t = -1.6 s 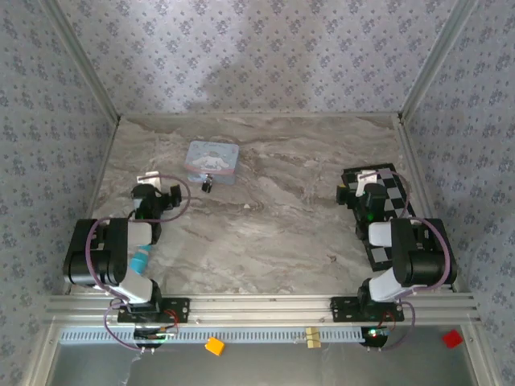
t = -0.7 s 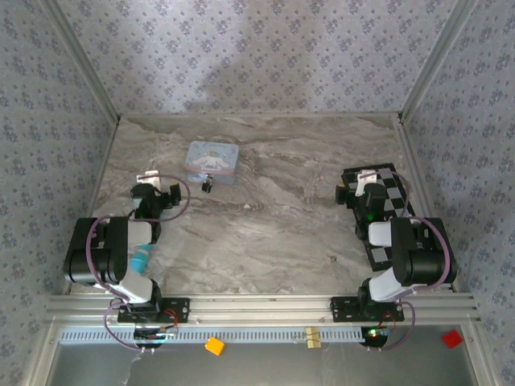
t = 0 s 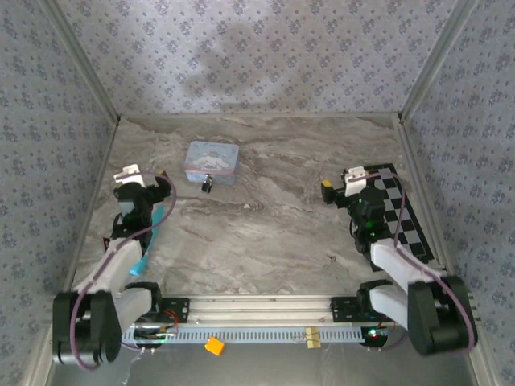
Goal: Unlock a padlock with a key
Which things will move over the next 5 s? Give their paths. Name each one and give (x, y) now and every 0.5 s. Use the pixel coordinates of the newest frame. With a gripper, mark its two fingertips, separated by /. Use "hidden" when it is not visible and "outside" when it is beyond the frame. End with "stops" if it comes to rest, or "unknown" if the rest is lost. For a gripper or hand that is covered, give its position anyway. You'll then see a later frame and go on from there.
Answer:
robot's left gripper: (129, 181)/(157, 171) (132, 203)/(152, 184) (189, 213)/(212, 210) (200, 209)/(225, 214) (197, 206)/(222, 212) (196, 207)/(221, 212) (198, 210)/(223, 214) (239, 206)/(258, 214) (263, 207)/(274, 213) (267, 207)/(273, 210) (268, 205)/(270, 206)
robot's right gripper: (328, 178)/(358, 172) (335, 174)/(360, 180) (320, 223)/(345, 230) (324, 249)/(344, 256) (328, 254)/(338, 258) (331, 256)/(334, 258) (329, 252)/(329, 252) (294, 216)/(294, 216) (277, 209)/(277, 209) (273, 211)/(274, 211) (270, 214)/(270, 214)

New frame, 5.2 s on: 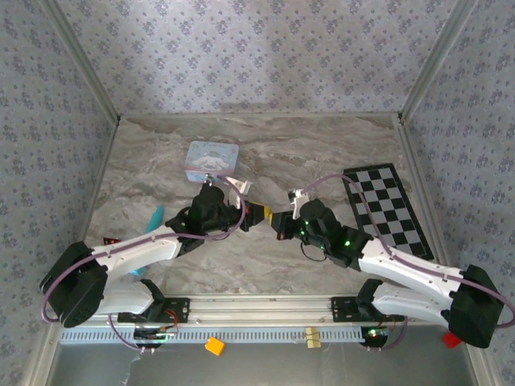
small silver key: hidden (270, 203) (271, 203) (273, 203) (275, 203) (277, 203) (278, 203) (284, 203) (288, 205) (291, 209) (293, 210)
robot's left gripper: (269, 206)/(269, 207) (265, 195)/(265, 195) (268, 191)/(268, 191) (275, 196)/(275, 196) (276, 200)/(276, 200) (275, 200)/(276, 200) (264, 190)/(270, 195) (213, 181)/(230, 179) (193, 187)/(213, 183) (198, 178)/(216, 179) (214, 183)/(228, 183)
robot's right gripper: (271, 214)/(271, 214) (274, 211)/(284, 210) (282, 203)/(290, 196) (276, 206)/(280, 201) (274, 207)/(276, 204) (275, 205)/(275, 205) (277, 205)/(277, 205) (288, 203)/(288, 203) (290, 205)/(290, 205) (296, 210)/(296, 210) (296, 212)/(296, 212)

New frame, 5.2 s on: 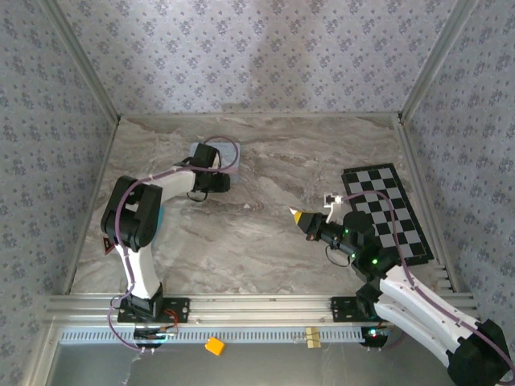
light blue cartoon tin box: (214, 162) (215, 162) (216, 163) (216, 163) (216, 163) (220, 168) (231, 178) (239, 184) stops
small black padlock: hidden hidden hidden hidden hidden hidden (236, 206) (244, 210) (249, 208) stops
small silver key: (293, 211) (295, 211) (295, 211) (295, 211) (295, 211) (289, 217) (274, 229) (263, 229) (259, 225) (258, 220) (257, 220)
robot's left gripper: (215, 183)/(227, 183) (218, 186)/(229, 185) (216, 186)/(225, 184) (218, 182)/(225, 180) (222, 181)/(225, 180) (222, 184)/(223, 183) (239, 201)/(240, 200) (245, 205)/(246, 204) (250, 203)/(251, 201) stops
robot's right gripper: (296, 212)/(297, 212) (299, 213)/(299, 213) (299, 213)/(299, 213) (299, 213)/(299, 213) (299, 213)/(299, 213) (297, 215)/(297, 215) (273, 229)/(274, 229) (265, 227)/(265, 227) (261, 226)/(261, 226) (260, 216)/(260, 216) (259, 217)/(259, 217)

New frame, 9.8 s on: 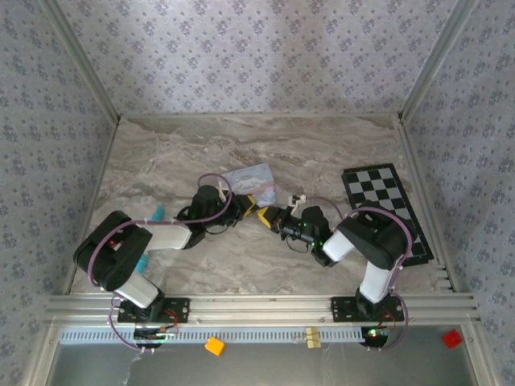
small black padlock: (253, 207) (251, 213) (248, 216) (245, 217) (245, 218) (246, 219) stops
small silver key: (257, 211) (255, 219) (252, 223) (250, 224) (249, 225) (250, 226) (250, 225) (250, 225) (251, 224) (253, 225) (255, 226)
robot's left gripper: (255, 202)/(256, 201) (253, 210)/(254, 208) (249, 209)/(250, 208) (245, 212)/(246, 211) (245, 214)/(246, 212) (248, 213)/(249, 212) stops
robot's right gripper: (259, 210)/(259, 210) (265, 215)/(268, 221) (257, 228)/(269, 221) (259, 240)/(270, 227) (249, 230)/(256, 221) (251, 226)/(256, 220) (252, 225)/(256, 220) (252, 224)/(254, 221) (252, 224)/(254, 222) (252, 225)/(253, 224) (253, 226)/(253, 226)

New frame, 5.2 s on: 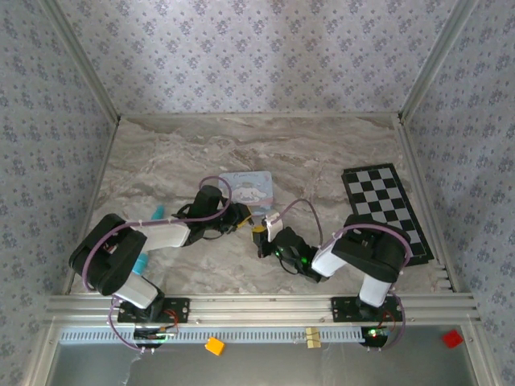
light blue cartoon tin box: (247, 194) (247, 194) (247, 194) (249, 192) (256, 190) (259, 191) stops
small black padlock: (250, 220) (253, 220) (256, 220) (257, 218) (257, 218) (260, 216) (262, 216) (262, 215) (262, 214) hidden (263, 213)
robot's left gripper: (249, 216)/(252, 211) (238, 218)/(247, 209) (209, 199)/(226, 189) (220, 203)/(236, 196) (231, 202)/(246, 194) (235, 203)/(250, 196) (238, 203)/(253, 195) stops
robot's right gripper: (253, 228)/(253, 228) (257, 231)/(257, 231) (258, 230)/(259, 230) (261, 229)/(261, 229) (261, 226)/(267, 225) (271, 220)/(278, 220) (266, 211)/(270, 212) (265, 208)/(269, 209) (263, 214)/(270, 216) (259, 214)/(268, 215) (262, 213)/(266, 214)

